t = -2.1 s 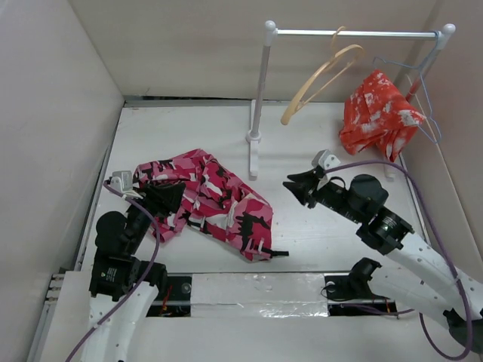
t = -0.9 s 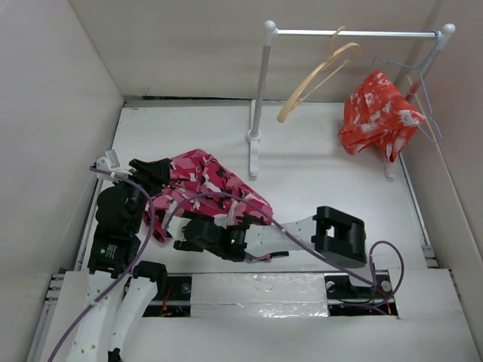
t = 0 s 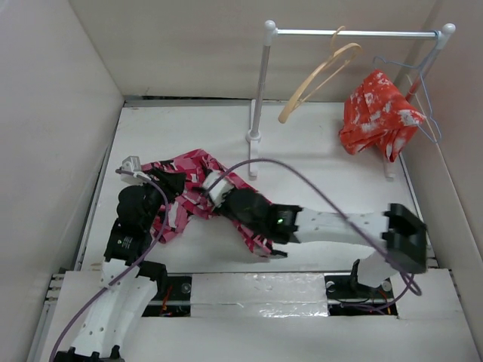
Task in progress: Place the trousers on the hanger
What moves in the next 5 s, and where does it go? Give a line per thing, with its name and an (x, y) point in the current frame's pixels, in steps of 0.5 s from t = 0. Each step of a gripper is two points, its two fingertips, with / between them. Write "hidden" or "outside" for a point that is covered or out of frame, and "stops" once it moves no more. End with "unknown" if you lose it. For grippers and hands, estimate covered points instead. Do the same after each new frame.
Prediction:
pink camouflage trousers: (204, 197) (235, 191) (259, 196) (261, 196) (263, 194) (253, 187) (247, 194) (253, 196) stops
robot's left gripper: (174, 178)/(184, 173) (187, 192)/(197, 187) (198, 198)/(211, 193) (175, 212)/(187, 202) (176, 208)/(178, 206) (132, 130)/(134, 128) (130, 116)/(132, 115) (165, 136)/(178, 133) (173, 172)/(177, 171) (169, 193)/(183, 191) (165, 185)/(167, 184)
robot's right gripper: (218, 194)/(218, 194) (314, 157)/(314, 157) (341, 167)/(341, 167) (344, 166)/(344, 166) (347, 165)/(347, 165) (349, 170)/(349, 170) (341, 162)/(341, 162) (347, 162)/(366, 168) (325, 166)/(325, 166) (306, 174)/(308, 173) (308, 173)/(311, 171)

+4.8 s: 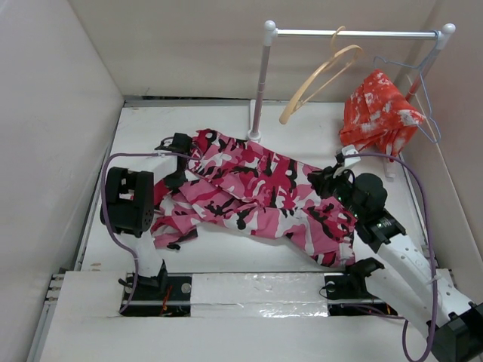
robot's left gripper: (170, 189)/(172, 188) (163, 159)/(166, 159) (159, 182)/(177, 178) (164, 191)/(182, 186) (150, 168)/(165, 160) (141, 186)/(155, 178) (142, 170)/(155, 162) (145, 155)/(148, 153) (150, 191)/(163, 186) (142, 193)/(152, 188) (139, 180)/(141, 179)
robot's right gripper: (308, 173)/(311, 171) (307, 173)/(310, 172) (304, 175)/(307, 174) (266, 193)/(266, 193) (191, 227)/(199, 213) (171, 221)/(172, 219) (187, 254)/(187, 254) (200, 229)/(203, 222) (240, 209)/(241, 208) (244, 207)/(246, 204) (242, 210)/(244, 207)

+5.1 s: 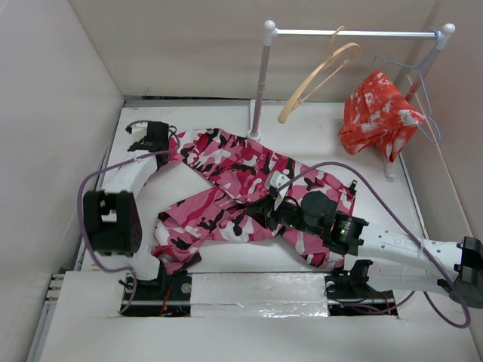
pink camouflage trousers: (251, 198) (250, 197) (248, 195) (248, 194) (250, 194) (267, 193) (273, 189) stops
robot's left gripper: (139, 172)/(142, 171) (122, 114)/(125, 113) (129, 110)/(131, 109) (136, 112)/(138, 111) (139, 123)/(141, 122) (130, 128)/(132, 127) (130, 119)/(133, 118) (135, 126)/(149, 121) (146, 140)/(149, 139) (169, 126)/(172, 125) (168, 129)/(172, 127)
robot's right gripper: (242, 209)/(244, 207) (257, 192)/(259, 190) (331, 179)/(333, 180) (349, 189)/(362, 198) (351, 187)/(351, 187) (385, 170)/(385, 170) (396, 156)/(396, 156) (364, 142)/(379, 155) (281, 183)/(281, 183) (205, 241)/(210, 223) (190, 246)/(193, 231)

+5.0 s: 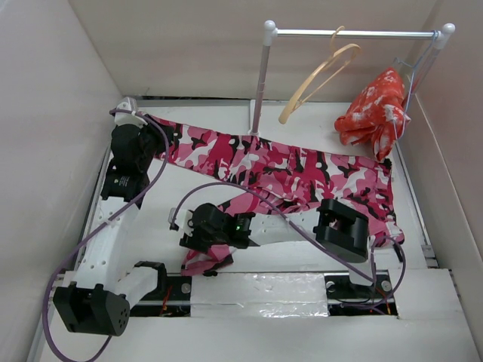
pink camouflage trousers: (273, 189) (273, 189) (273, 189) (273, 184) (276, 180) (267, 185) (264, 189) (264, 189) (264, 189) (270, 179) (269, 182)
robot's left gripper: (168, 129)/(172, 127) (170, 129)/(174, 127) (172, 129)/(176, 127) (171, 129)/(177, 126) (174, 131)/(180, 129) (160, 137)/(169, 133) (163, 143)/(173, 139) (159, 149)/(168, 144) (164, 148)/(173, 144) (172, 153)/(180, 149) (176, 172)/(186, 165)
robot's right gripper: (190, 246)/(193, 231) (192, 257)/(193, 239) (193, 256)/(193, 251) (216, 165)/(216, 165) (240, 160)/(240, 160) (171, 236)/(176, 221) (212, 202)/(212, 202) (183, 220)/(189, 199) (178, 222)/(178, 222) (204, 167)/(204, 167) (191, 202)/(191, 202)

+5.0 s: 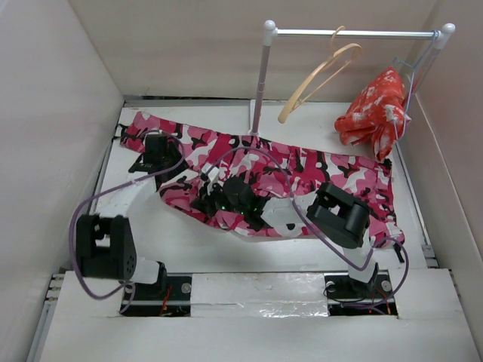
pink camouflage trousers: (269, 182) (269, 182) (269, 182) (269, 182) (269, 182) (269, 182) (274, 178) (264, 177) (267, 177) (263, 180) (255, 185)
robot's left gripper: (176, 172)/(187, 165) (177, 178)/(189, 171) (190, 176)/(201, 170) (193, 176)/(205, 172) (190, 179)/(201, 176) (197, 179)/(199, 178) (164, 127)/(167, 125) (122, 125)/(125, 123) (138, 133)/(141, 132) (120, 154)/(122, 152) (89, 170)/(91, 168)
robot's right gripper: (191, 202)/(191, 202) (201, 211)/(201, 211) (203, 214)/(204, 213) (204, 224)/(215, 211) (218, 214)/(230, 200) (226, 215)/(239, 200) (276, 194)/(276, 194) (317, 191)/(322, 191) (254, 227)/(266, 212) (225, 202)/(230, 195) (322, 190)/(344, 195)

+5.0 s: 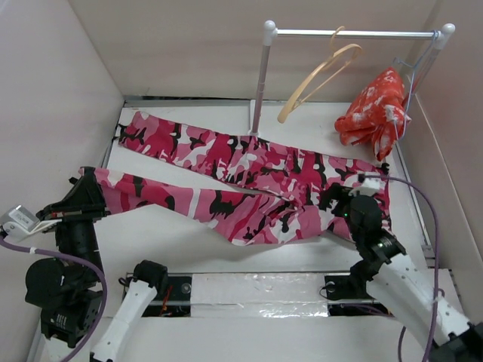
pink camouflage trousers: (255, 185) (255, 185) (255, 185) (253, 186) (237, 166) (241, 168) (241, 168) (241, 166) (257, 172) (255, 170) (246, 157)
robot's left gripper: (89, 170)/(91, 168) (107, 166)/(110, 165) (109, 168)/(112, 167) (106, 172)/(109, 171) (104, 172)/(107, 171) (110, 169)/(112, 168) (105, 173)/(107, 172) (103, 173)/(105, 172) (124, 127)/(127, 125) (104, 147)/(107, 145) (86, 140)/(88, 138)
robot's right gripper: (322, 190)/(345, 195) (327, 203)/(346, 210) (324, 206)/(339, 212) (325, 209)/(325, 209) (309, 141)/(312, 142) (331, 186)/(331, 186) (337, 205)/(353, 214) (348, 196)/(348, 196) (400, 156)/(400, 156) (391, 161)/(391, 161) (397, 158)/(397, 158)

